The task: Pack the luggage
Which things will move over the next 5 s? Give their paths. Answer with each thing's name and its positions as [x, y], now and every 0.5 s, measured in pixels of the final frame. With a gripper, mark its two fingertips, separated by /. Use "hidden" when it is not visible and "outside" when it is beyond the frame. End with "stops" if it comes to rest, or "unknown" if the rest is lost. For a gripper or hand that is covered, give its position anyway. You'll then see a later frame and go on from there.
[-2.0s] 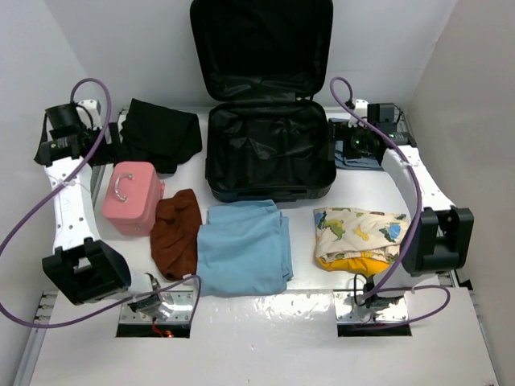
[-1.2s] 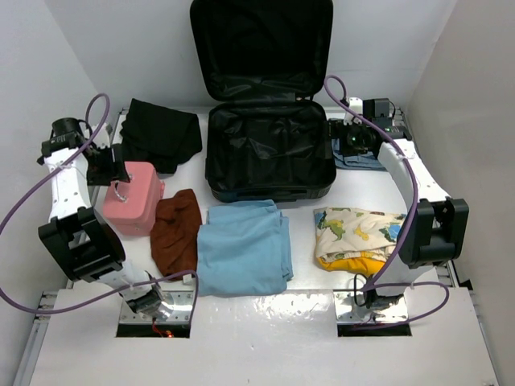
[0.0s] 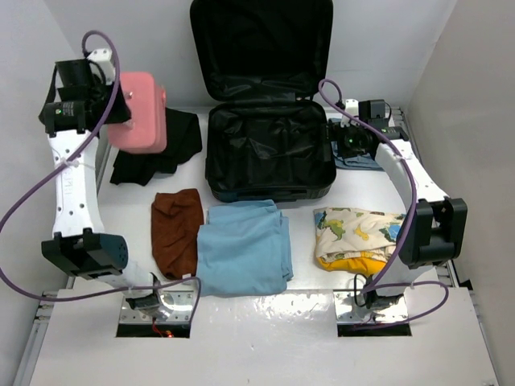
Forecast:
pink vanity case: [138, 113] [203, 113] [240, 118] [230, 126] [229, 132] stops
robot's left gripper: [128, 111]/[130, 111] [206, 100]/[208, 100] [231, 112]/[233, 112] [221, 117]/[223, 116] [216, 124]/[218, 124] [222, 121]/[227, 121] [227, 116]/[247, 122] [179, 77]/[207, 76] [152, 126]/[177, 120] [145, 132]/[170, 125] [136, 139]/[161, 131]
robot's right gripper: [319, 155]/[342, 152] [321, 156]/[345, 152] [323, 156]/[347, 152] [322, 151]/[346, 147] [319, 150]/[343, 146] [318, 151]/[342, 147] [318, 151]/[342, 147] [319, 159]/[337, 153] [325, 228]/[345, 215] [331, 224]/[356, 215] [319, 235]/[347, 229]

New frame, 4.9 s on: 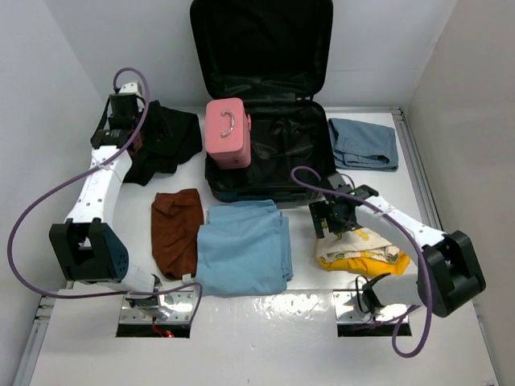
cream and yellow printed garment: [362, 240] [363, 243] [373, 239] [375, 207] [336, 143] [308, 114] [299, 125] [294, 133] [290, 136] [288, 138] [287, 139]
robot's left gripper: [140, 137]/[165, 129] [131, 144]/[155, 135] [130, 143]/[154, 133] [138, 141]/[161, 132] [136, 139]/[159, 129] [132, 142]/[154, 133] [132, 144]/[154, 134] [132, 143]/[155, 134] [132, 139]/[154, 129] [135, 137]/[158, 129] [136, 135]/[158, 127]
robot's right gripper: [323, 235]/[350, 229] [320, 235]/[347, 232] [343, 234]/[343, 234] [367, 182]/[367, 182] [322, 115]/[322, 115] [276, 119]/[276, 119] [265, 130]/[265, 130] [257, 136]/[261, 137] [262, 128]/[268, 130] [316, 93]/[316, 93] [312, 120]/[312, 120]

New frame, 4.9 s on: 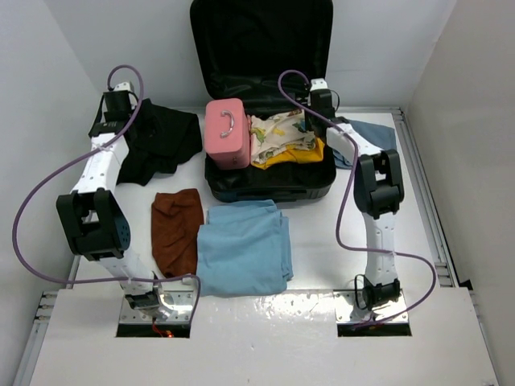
folded blue jeans: [364, 145] [364, 145] [364, 145] [364, 145] [367, 146] [375, 148] [377, 148] [377, 148] [378, 148] [360, 149] [324, 148]
robot's right gripper: [313, 120]/[313, 120] [308, 129]/[309, 129] [335, 84]/[350, 86] [340, 138]/[354, 141] [357, 146]/[367, 148] [356, 147]/[377, 149] [338, 142]/[363, 140] [340, 150]/[364, 147] [358, 153]/[360, 152] [362, 145]/[362, 145] [299, 145]/[299, 145]

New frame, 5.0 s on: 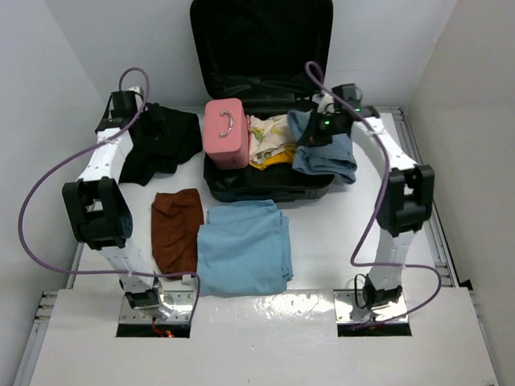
pink vanity case: [225, 133] [225, 133] [225, 133] [225, 133] [225, 133] [223, 132] [218, 128] [214, 127] stops
cream and yellow printed garment: [286, 140] [286, 140] [286, 140] [286, 140] [286, 140] [284, 139] [278, 137] [275, 137] [274, 137] [274, 137] hidden
folded blue jeans: [323, 148] [289, 160] [284, 160] [284, 159] [283, 159] [281, 158] [275, 156] [270, 155] [270, 155] [270, 155] hidden
light blue folded garment: [245, 249] [245, 249] [245, 249] [245, 249] [245, 249] [245, 249] [245, 248] [246, 246] [245, 218] [256, 164] [267, 142]
robot's left gripper: [143, 140]/[166, 133] [137, 151]/[160, 143] [130, 145]/[155, 139] [144, 155]/[167, 154] [144, 162]/[168, 162] [144, 162]/[168, 162] [142, 159]/[167, 158] [140, 158]/[165, 157] [141, 153]/[165, 152] [140, 146]/[165, 143] [141, 144]/[166, 141]
robot's right gripper: [299, 145]/[299, 145] [260, 164]/[260, 164] [251, 162]/[267, 164] [277, 206]/[282, 190] [289, 252]/[304, 244] [273, 228]/[288, 225] [261, 226]/[272, 220] [267, 220]/[268, 219] [261, 189]/[262, 188] [270, 126]/[271, 125] [300, 111]/[302, 111]

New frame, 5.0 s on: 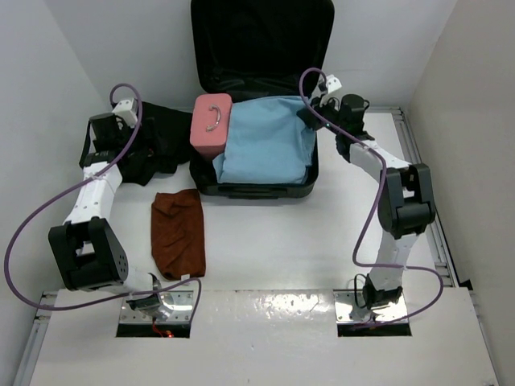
light blue folded garment: [267, 142] [266, 146] [266, 146] [266, 146] [267, 146] [268, 146] [269, 147] [269, 153] [269, 157] stops
robot's left gripper: [141, 144]/[166, 141] [142, 144]/[167, 141] [141, 145]/[166, 141] [140, 147]/[165, 144] [139, 149]/[164, 146] [140, 152]/[165, 148] [140, 141]/[165, 138] [132, 136]/[158, 131] [139, 157]/[164, 157] [135, 128]/[161, 128] [114, 127]/[138, 122]
robot's right gripper: [300, 111]/[302, 111] [286, 127]/[299, 121] [276, 101]/[285, 96] [240, 153]/[241, 152] [249, 171]/[250, 170] [263, 174]/[265, 169] [279, 112]/[287, 107] [276, 126]/[286, 123] [285, 134]/[299, 129] [281, 141]/[295, 134] [284, 146]/[299, 139]

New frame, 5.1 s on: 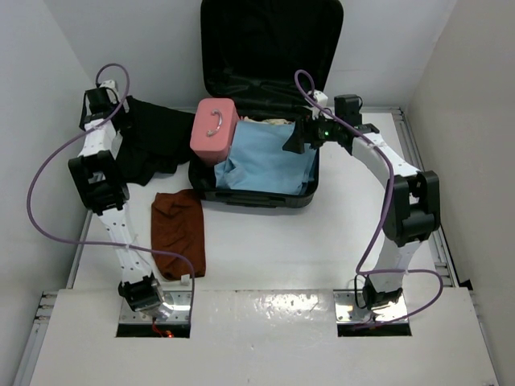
black garment: [154, 141] [154, 141] [157, 148] [163, 128] [199, 75] [265, 102] [272, 126] [273, 130] stops
robot's left gripper: [114, 125]/[138, 120] [131, 139]/[152, 133] [142, 141]/[143, 141] [147, 127]/[147, 127] [181, 61]/[182, 62] [257, 88]/[257, 88] [261, 114]/[262, 115] [249, 102]/[265, 108] [180, 93]/[204, 107] [172, 206]/[182, 228] [173, 216]/[179, 238]
robot's right gripper: [284, 147]/[299, 140] [285, 145]/[300, 138] [278, 145]/[289, 138] [278, 151]/[289, 144] [292, 143]/[306, 137] [320, 141]/[337, 137] [316, 140]/[333, 137] [294, 128]/[309, 125] [284, 133]/[300, 129] [294, 116]/[313, 105] [302, 141]/[321, 131]

